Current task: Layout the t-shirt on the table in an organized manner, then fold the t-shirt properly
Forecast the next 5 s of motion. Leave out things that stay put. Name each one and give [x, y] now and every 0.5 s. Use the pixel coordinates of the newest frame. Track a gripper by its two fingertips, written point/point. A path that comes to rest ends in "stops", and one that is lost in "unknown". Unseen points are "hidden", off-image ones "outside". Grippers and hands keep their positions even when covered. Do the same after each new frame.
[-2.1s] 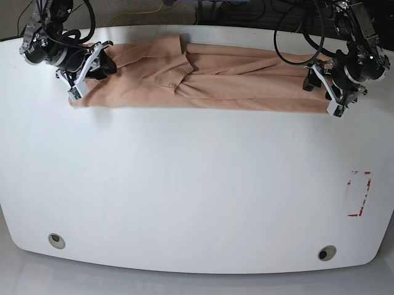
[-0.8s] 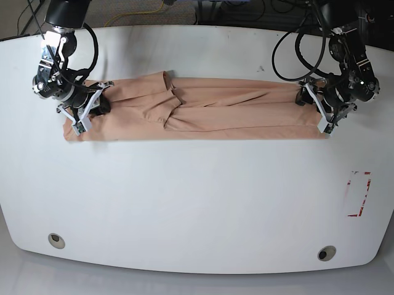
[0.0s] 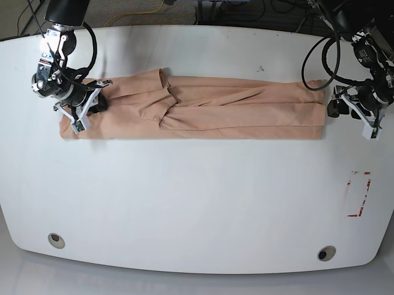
peach t-shirt with emoji print: [190, 108] [190, 108] [190, 108] [189, 106] [189, 108] [182, 110] [171, 109] [164, 109] stops
robot's left gripper: [336, 120]/[315, 117] [321, 121]/[301, 118] [307, 120]/[288, 115] [296, 112]/[295, 112] [295, 126]/[294, 124] [252, 125]/[250, 123] [211, 127]/[210, 125] [194, 125]/[192, 122] [192, 121]/[191, 119] [188, 133]/[180, 120] [195, 141]/[186, 128]

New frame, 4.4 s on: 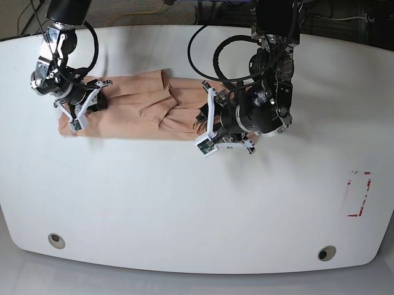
peach t-shirt with emoji print: [163, 109] [163, 109] [164, 109] [165, 109] [166, 109] [167, 110] [170, 110] [171, 111] [171, 111] [173, 111] [175, 117]
robot's left gripper: [188, 128]/[181, 117] [189, 141]/[181, 128] [230, 131]/[220, 119] [226, 109]/[225, 107] [226, 109]/[225, 108] [234, 110]/[232, 108] [239, 110]/[238, 109] [239, 110]/[238, 109] [239, 110]/[238, 109] [236, 109]/[235, 108] [224, 107]/[223, 106]
robot's right gripper: [96, 109]/[91, 110] [98, 109]/[94, 110] [98, 109]/[94, 110] [98, 113]/[93, 114] [87, 130]/[70, 133] [60, 128]/[35, 119] [70, 120]/[53, 108] [93, 123]/[74, 114] [106, 123]/[87, 116] [97, 115]/[95, 115] [98, 135]/[95, 136]

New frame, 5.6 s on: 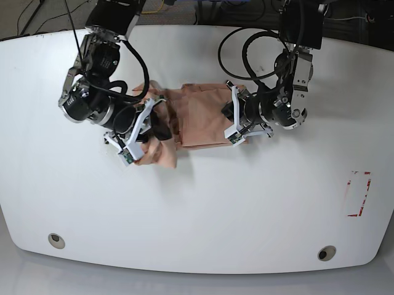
peach t-shirt with emoji print: [183, 120] [183, 119] [185, 119] [187, 118] [188, 117] [188, 115] stops
robot's left gripper: [209, 107]/[208, 106] [201, 106]/[200, 105] [201, 106]/[200, 105] [201, 106]/[199, 105] [198, 106]/[197, 105] [198, 107]/[197, 105] [208, 130]/[202, 125] [296, 162]/[286, 158] [345, 155]/[333, 152] [343, 133]/[332, 130] [343, 129]/[332, 125]
robot's right gripper: [154, 142]/[151, 143] [161, 137]/[157, 139] [167, 131]/[164, 133] [173, 133]/[170, 135] [193, 125]/[174, 136] [196, 132]/[173, 144] [165, 135]/[142, 146] [176, 132]/[153, 141] [220, 127]/[197, 147] [234, 138]/[213, 163] [232, 125]/[215, 149]

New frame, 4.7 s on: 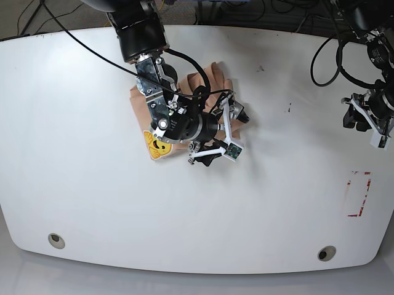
peach t-shirt with emoji print: [188, 112] [188, 112] [188, 113] [187, 114] [186, 114] [186, 114] [183, 115] [182, 117] [183, 117] [183, 121] [183, 124]
robot's left gripper: [343, 130]/[332, 127] [343, 128]/[332, 124] [342, 128]/[332, 124] [342, 128]/[332, 124] [342, 128]/[332, 124] [339, 127]/[328, 123] [339, 127]/[328, 123] [338, 127]/[328, 124] [336, 121]/[326, 119] [336, 121]/[326, 119] [332, 127]/[322, 124]
robot's right gripper: [235, 135]/[216, 159] [234, 125]/[218, 150] [227, 131]/[221, 140] [233, 122]/[213, 151] [236, 118]/[219, 152] [236, 119]/[221, 154] [225, 135]/[214, 153] [225, 144]/[219, 154] [221, 149]/[220, 151] [207, 170]/[205, 172] [209, 175]/[208, 177]

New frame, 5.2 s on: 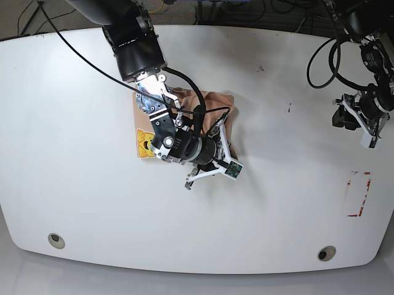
peach t-shirt with emoji print: [184, 125] [185, 124] [186, 122] [188, 123] [190, 123] [195, 126] [191, 124] [195, 126] [198, 126] [200, 126] [201, 125]
robot's left gripper: [332, 128]/[321, 125] [311, 125]/[301, 120] [260, 129]/[250, 121] [208, 126]/[199, 117] [195, 114]/[186, 105] [220, 120]/[211, 112] [219, 150]/[211, 141] [196, 180]/[188, 168] [202, 115]/[194, 104] [208, 108]/[200, 98] [222, 133]/[214, 124]
robot's right gripper: [217, 170]/[215, 173] [235, 172]/[210, 201] [181, 168]/[156, 187] [137, 161]/[128, 166] [138, 151]/[134, 153] [140, 143]/[137, 145] [141, 121]/[137, 123] [133, 134]/[128, 137] [139, 134]/[135, 136] [159, 126]/[155, 128] [167, 110]/[162, 112]

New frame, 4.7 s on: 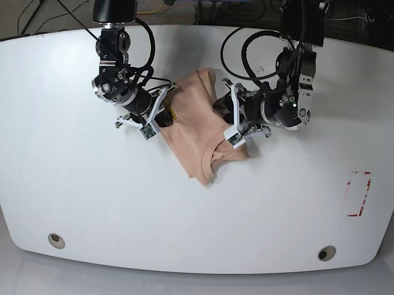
peach t-shirt with emoji print: [200, 126] [202, 125] [204, 123] [204, 123] [204, 123] [204, 123] [202, 126] [198, 129] [195, 133] stops
robot's left gripper: [210, 115]/[202, 105] [225, 140]/[217, 131] [247, 171]/[238, 160] [336, 163]/[325, 160] [353, 146]/[342, 144] [352, 141]/[341, 139] [346, 142]/[334, 139] [320, 144]/[309, 140] [262, 144]/[251, 136] [174, 157]/[165, 145] [152, 150]/[142, 141]
robot's right gripper: [159, 123]/[155, 125] [171, 109]/[166, 111] [158, 136]/[154, 139] [170, 164]/[150, 174] [183, 170]/[162, 180] [190, 167]/[175, 171] [174, 177]/[171, 177] [166, 177]/[153, 181] [150, 173]/[122, 183] [99, 162]/[69, 169] [77, 158]/[48, 161]

